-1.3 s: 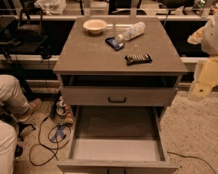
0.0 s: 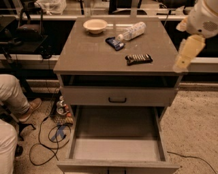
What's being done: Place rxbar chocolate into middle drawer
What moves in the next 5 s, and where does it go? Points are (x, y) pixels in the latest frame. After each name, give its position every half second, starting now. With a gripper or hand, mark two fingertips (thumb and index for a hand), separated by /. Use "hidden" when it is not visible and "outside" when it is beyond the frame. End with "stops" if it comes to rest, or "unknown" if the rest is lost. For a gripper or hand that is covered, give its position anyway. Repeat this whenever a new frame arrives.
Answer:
black chocolate rxbar: (138, 59) (138, 59) (138, 59) (138, 59) (138, 59) (139, 59) (139, 59) (140, 59) (146, 57) (156, 55) (172, 52)
robot gripper: (177, 71)/(177, 28) (164, 64)/(167, 30) (155, 63)/(160, 35) (146, 63)/(153, 37) (138, 64)/(145, 39) (133, 64)/(139, 42) (132, 65)/(137, 47) (133, 62)/(136, 52) (138, 60)/(140, 52) (148, 57)/(150, 49) (161, 54)/(163, 46)
human hand: outside (4, 49)/(2, 53) (8, 52)/(7, 57) (8, 54)/(8, 58) (9, 56)/(8, 60) (9, 58)/(8, 62) (7, 58)/(6, 63) outside outside outside outside

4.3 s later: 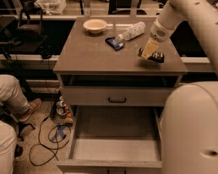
black chocolate rxbar: (151, 55) (167, 53) (174, 57) (173, 68) (166, 86) (150, 117) (144, 127) (138, 130) (132, 134) (127, 137) (122, 138)
robot gripper: (143, 58)/(145, 50) (157, 55)/(159, 47) (163, 59)/(165, 51) (162, 69)/(164, 62) (156, 86)/(157, 79) (141, 116)/(142, 110) (136, 126)/(136, 120) (130, 128)/(131, 123) (125, 131)/(126, 126) (120, 134)/(121, 129) (118, 135)/(118, 131)

